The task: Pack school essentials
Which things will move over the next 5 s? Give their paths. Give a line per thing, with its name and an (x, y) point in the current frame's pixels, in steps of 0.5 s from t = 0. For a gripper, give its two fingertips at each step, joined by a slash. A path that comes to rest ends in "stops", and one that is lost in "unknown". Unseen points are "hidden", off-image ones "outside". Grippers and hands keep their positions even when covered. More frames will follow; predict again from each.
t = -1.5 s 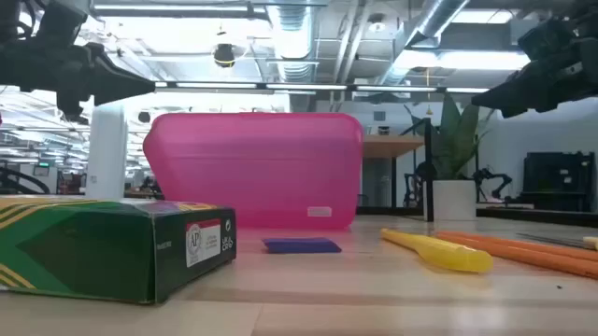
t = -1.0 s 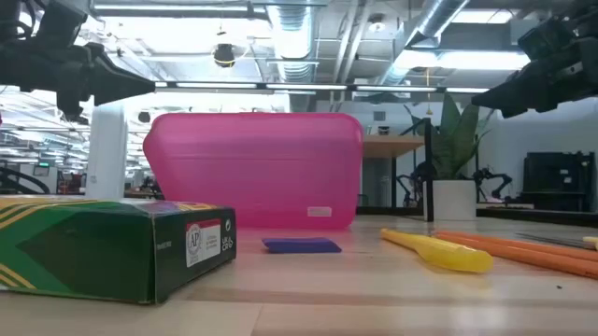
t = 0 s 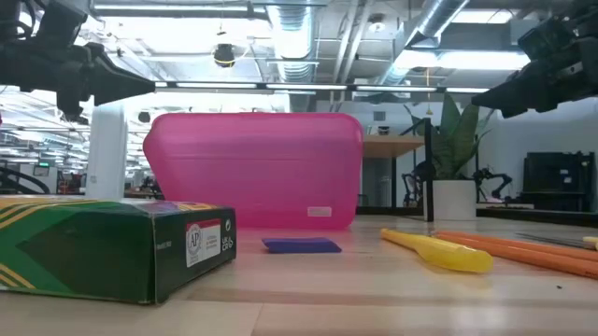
robot's left gripper: (154, 87)/(154, 89) (154, 86)/(154, 90) (154, 82)/(153, 86) (152, 79)/(151, 76) (152, 80)/(151, 74) (154, 70)/(152, 62) (151, 31)/outside (149, 23)/outside stops
robot's right gripper: (468, 98)/(466, 99) (468, 98)/(466, 99) (464, 80)/(463, 83) (464, 82)/(463, 85) (464, 82)/(463, 86) (464, 76)/(462, 80) (475, 6)/(468, 24) outside/(495, 15) outside outside (572, 209)/outside

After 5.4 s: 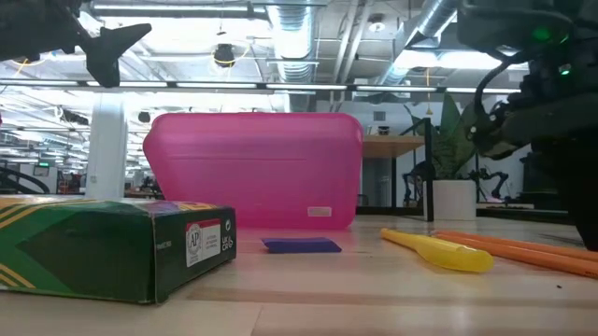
pink plastic pencil box: (255, 171) (255, 171) (255, 171) (255, 171) (255, 171) (255, 170) (278, 180) (320, 195) (336, 196) (349, 195) (355, 194)
scissors with yellow-orange handles: (584, 244) (588, 244) hidden hidden (356, 109) (296, 117) (290, 139) hidden hidden hidden hidden
yellow pen: (438, 250) (438, 250) (438, 250) (438, 250) (438, 250) (438, 250) (430, 249) (458, 251) (539, 260) stops
orange pencil: (528, 245) (528, 245) (528, 245) (528, 245) (528, 245) (528, 245) (531, 246) (541, 245) (552, 241) (558, 239) (561, 239)
orange pencil: (523, 255) (523, 255) (523, 255) (523, 255) (523, 255) (523, 255) (527, 254) (540, 254) (557, 253) (563, 255) (565, 256)
robot's left gripper: (149, 27)/outside (150, 28)/outside (150, 29)/outside (151, 31)/outside (152, 34)/outside (152, 35)/outside (152, 34)/outside (152, 36)/(135, 1) stops
robot's right gripper: (591, 258)/outside outside (592, 222)/(594, 222) (445, 145)/(446, 146) (313, 71)/(315, 72) (245, 83)/(246, 86) (242, 132)/(244, 134) (267, 204)/(269, 205) (319, 220)/(320, 219) (336, 221)/(335, 217) (331, 188)/(331, 186)

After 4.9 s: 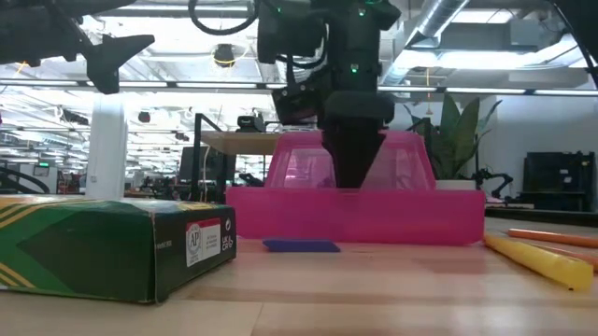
yellow pen: (541, 260) (541, 260) (540, 260) (540, 260) (540, 260) (540, 256) (540, 250) (441, 125) (353, 111) (336, 143) (334, 179)
orange pencil: (561, 239) (561, 239) (561, 239) (561, 239) (561, 239) (568, 238) (577, 237) stops
robot's right gripper: (338, 200)/(337, 196) (338, 138)/(326, 150) (359, 178)/(347, 179) outside/(482, 181) (539, 193)/(445, 185) (544, 266)/(453, 243) (501, 262)/(488, 259) (423, 114)/(416, 116) (312, 113)/(313, 115) (315, 157)/(316, 158) (310, 186)/(311, 187)

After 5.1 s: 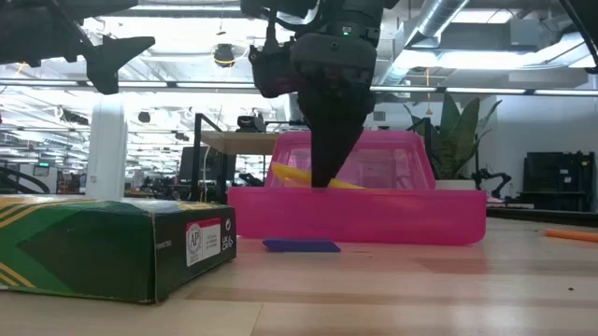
orange pencil: (577, 236) (577, 236) (577, 236) (577, 236) (577, 236) (571, 237) (563, 238) (559, 240) (559, 240) (557, 240) (572, 238)
robot's left gripper: (153, 40)/(138, 6) (153, 40)/(138, 6) (153, 40)/(138, 5) (153, 40)/(138, 5) (154, 44)/(142, 10) (154, 45)/(142, 11) (154, 45)/(142, 12) (154, 45)/(142, 11) (154, 43)/(142, 9) (154, 47)/(145, 14) (155, 48)/(146, 16)
robot's right gripper: (308, 186)/(310, 187) (336, 181)/(339, 183) (481, 102)/(482, 100) outside outside outside outside outside (579, 206)/(594, 209) outside outside

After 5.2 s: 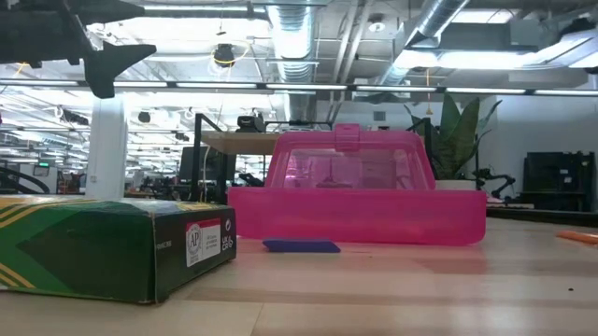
orange pencil: (582, 237) (575, 239) (574, 240) (571, 239) (564, 237) (563, 237) (559, 238) (557, 238) (562, 236) (566, 235) (546, 173)
robot's right gripper: outside (583, 145)/(595, 148) (553, 194)/(580, 192) (549, 242)/(579, 238) (554, 253)/(556, 252) (553, 238)/(553, 238) (538, 208)/(538, 208) (558, 175)/(571, 180) outside outside (578, 159)/(579, 159)

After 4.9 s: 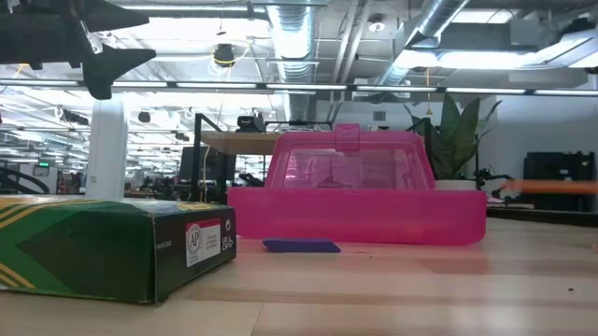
orange pencil: (559, 188) (495, 115) (384, 143) (367, 189) hidden hidden hidden hidden hidden hidden hidden
robot's left gripper: (154, 53)/(149, 23) (154, 53)/(149, 23) (154, 52)/(149, 23) (154, 52)/(149, 23) (154, 53)/(149, 24) (154, 54)/(150, 26) (154, 67)/(153, 41) (155, 70)/(154, 45) stops
robot's right gripper: (596, 179)/(596, 179) (454, 107)/(454, 107) (363, 140)/(364, 140) (349, 207)/(351, 206) (335, 187)/(349, 183) (512, 41)/(467, 79) outside outside outside (572, 210)/(572, 210) outside/(587, 179)

